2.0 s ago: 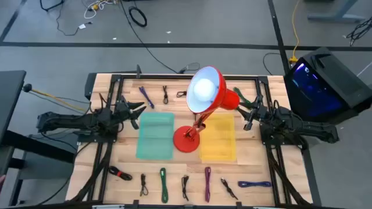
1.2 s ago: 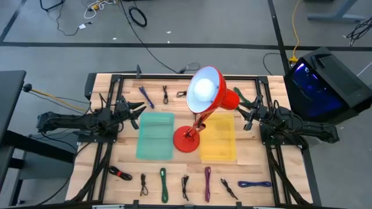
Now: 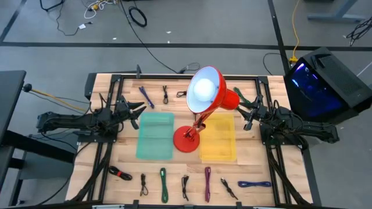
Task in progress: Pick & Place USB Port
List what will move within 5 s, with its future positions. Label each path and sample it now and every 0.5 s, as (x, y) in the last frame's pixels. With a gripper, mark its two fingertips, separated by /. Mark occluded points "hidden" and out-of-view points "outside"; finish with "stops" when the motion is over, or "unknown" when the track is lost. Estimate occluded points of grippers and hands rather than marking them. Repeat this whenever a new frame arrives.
robot's left gripper: (145, 103)/(146, 107) (145, 103)/(146, 106) (145, 103)/(146, 107) (147, 108)/(148, 112) (139, 105)/(141, 108) (141, 92)/(144, 94) (142, 93)/(145, 93) (142, 93)/(148, 94) (143, 95)/(148, 96) (144, 97)/(149, 97) (145, 98)/(146, 98)

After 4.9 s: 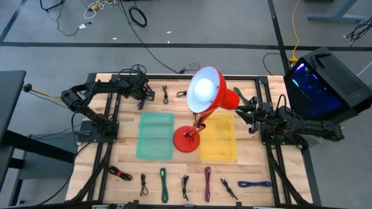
blue bundled cable: (144, 97) (144, 94) (145, 114) (151, 134) (154, 138) stops
robot's left gripper: (145, 98)/(146, 98) (146, 93)/(146, 94) (147, 115)/(148, 115) (154, 134)/(154, 134) (154, 132)/(156, 134) (154, 130)/(156, 134) (148, 99)/(151, 101) (154, 92)/(158, 92) (162, 93)/(167, 93) (161, 95)/(167, 96) (163, 96)/(164, 97)
robot's right gripper: (236, 111)/(236, 107) (234, 108)/(235, 105) (234, 106)/(236, 103) (235, 106)/(236, 103) (235, 106)/(236, 103) (235, 106)/(236, 103) (232, 109)/(232, 106) (227, 108)/(228, 105) (225, 111)/(225, 107) stops

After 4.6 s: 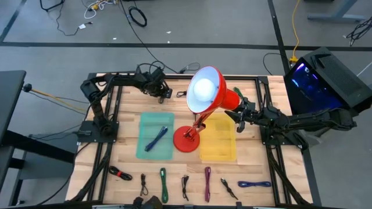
small black USB cable: (163, 95) (168, 91) (172, 87) (184, 104) (187, 105) (188, 105) (189, 105) (190, 105) hidden (213, 131) (213, 140)
robot's left gripper: (162, 96)/(167, 97) (165, 96)/(165, 97) (175, 87)/(176, 88) (185, 103)/(185, 104) (187, 105)/(187, 106) (188, 105)/(188, 106) (189, 104)/(189, 105) (188, 102)/(189, 106) (175, 94)/(177, 98) (164, 92)/(166, 96) (164, 92)/(166, 96)
robot's right gripper: (225, 111)/(225, 107) (225, 111)/(225, 107) (226, 113)/(226, 109) (206, 115)/(207, 110) (192, 106)/(193, 102) (190, 104)/(191, 100) (191, 100)/(191, 98) (191, 99)/(191, 99) (201, 100)/(201, 100) (215, 132)/(215, 132) (215, 138)/(215, 137)

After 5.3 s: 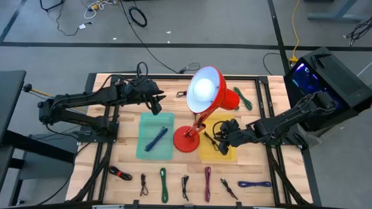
robot's left gripper: (164, 92)/(166, 96) (164, 92)/(166, 96) (164, 92)/(166, 96) (164, 94)/(166, 97) (164, 94)/(166, 98) (163, 95)/(165, 98) (163, 95)/(165, 98) (170, 94)/(171, 98) (179, 96)/(179, 100) (191, 97)/(190, 101) (192, 96)/(191, 100)
robot's right gripper: (214, 137)/(216, 133) (233, 102)/(238, 99) (240, 96)/(245, 92) (241, 98)/(245, 95) (241, 98)/(245, 95) (242, 97)/(243, 97) (239, 94)/(239, 94) (220, 92)/(220, 92) (205, 97)/(205, 97) (196, 101)/(196, 101) (195, 101)/(195, 101)

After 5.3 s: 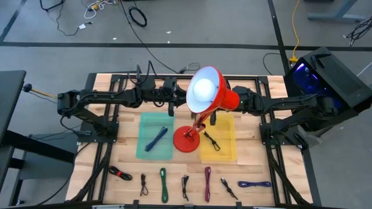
green bundled cable: (198, 102) (196, 100) (193, 97) (172, 103) (156, 117) (154, 127) (156, 132) (157, 136) stops
robot's left gripper: (194, 95)/(193, 99) (195, 100)/(195, 100) (194, 93)/(194, 93) (174, 96)/(174, 97) (160, 116)/(160, 116) (157, 131)/(157, 131) (158, 132)/(159, 132) (161, 121)/(164, 126) (162, 116)/(166, 121) stops
robot's right gripper: (195, 101)/(195, 101) (195, 102)/(195, 102) (196, 101)/(196, 100) (201, 95)/(201, 93) (206, 90)/(207, 89) (211, 87)/(211, 86) (211, 87)/(212, 86) (224, 89)/(226, 87) (222, 97)/(226, 93) (220, 103)/(224, 99) (221, 99)/(221, 99)

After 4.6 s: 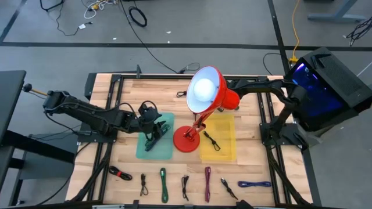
green bundled cable: hidden hidden hidden (195, 93) (194, 94) (192, 95) (191, 96) (191, 96) (176, 106) (157, 118) (154, 131)
robot's left gripper: (162, 115)/(166, 121) (164, 114)/(167, 120) (174, 103)/(177, 110) (180, 95)/(182, 102) (185, 92)/(186, 99) (191, 94)/(191, 100) (192, 97)/(192, 98) (190, 98)/(190, 98) (169, 100)/(169, 100) (152, 119)/(153, 119) (152, 134)/(152, 134)
robot's right gripper: (221, 103)/(224, 99) (219, 95)/(219, 94) (200, 81)/(200, 81) (192, 90)/(192, 90) (188, 91)/(188, 90) (188, 91)/(188, 91) (188, 91)/(188, 91) (189, 92)/(189, 87) (194, 87)/(194, 83) (195, 84)/(196, 80) (197, 84)/(198, 81)

